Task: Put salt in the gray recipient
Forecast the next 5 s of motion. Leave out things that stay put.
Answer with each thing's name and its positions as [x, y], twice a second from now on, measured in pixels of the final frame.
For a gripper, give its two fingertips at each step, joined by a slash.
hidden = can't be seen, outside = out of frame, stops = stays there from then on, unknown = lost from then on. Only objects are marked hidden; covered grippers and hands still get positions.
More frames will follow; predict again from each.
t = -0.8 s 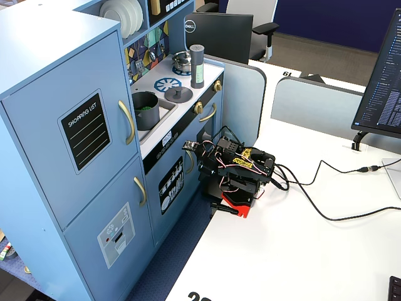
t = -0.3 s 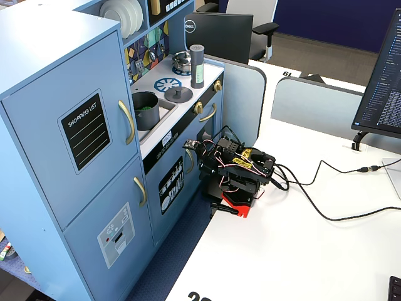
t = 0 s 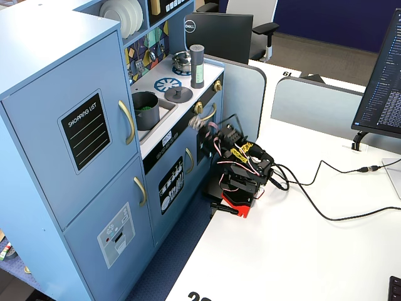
gray salt shaker: [197, 66] [197, 66] [197, 66] [197, 66] [196, 66] [191, 57] [163, 63] [145, 78] [143, 79] [141, 81] [147, 76]
black robot gripper: [203, 157]/[206, 159] [204, 107]/[209, 109] [193, 87]/[206, 89] [183, 71]/[203, 71] [178, 66]/[198, 66] [182, 53]/[197, 55] [160, 51]/[164, 66] [130, 65]/[135, 84] [129, 66]/[133, 85] [127, 67]/[131, 86] [135, 64]/[141, 80]

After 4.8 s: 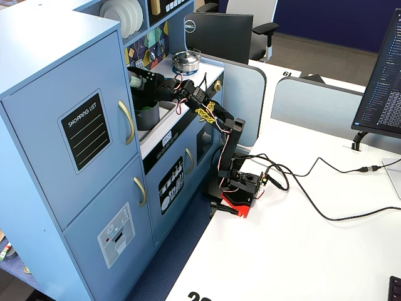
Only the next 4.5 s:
gray salt shaker: [139, 82] [159, 68] [180, 55] [193, 51] [196, 60] [199, 67] stops
black robot gripper: [127, 68]/[130, 87] [148, 58]/[156, 71] [169, 48]/[182, 55] [183, 46]/[199, 49] [186, 55]/[202, 58] [189, 67]/[204, 71] [193, 94]/[203, 98] [196, 120]/[203, 124] [197, 145]/[202, 147] [199, 169]/[201, 171]

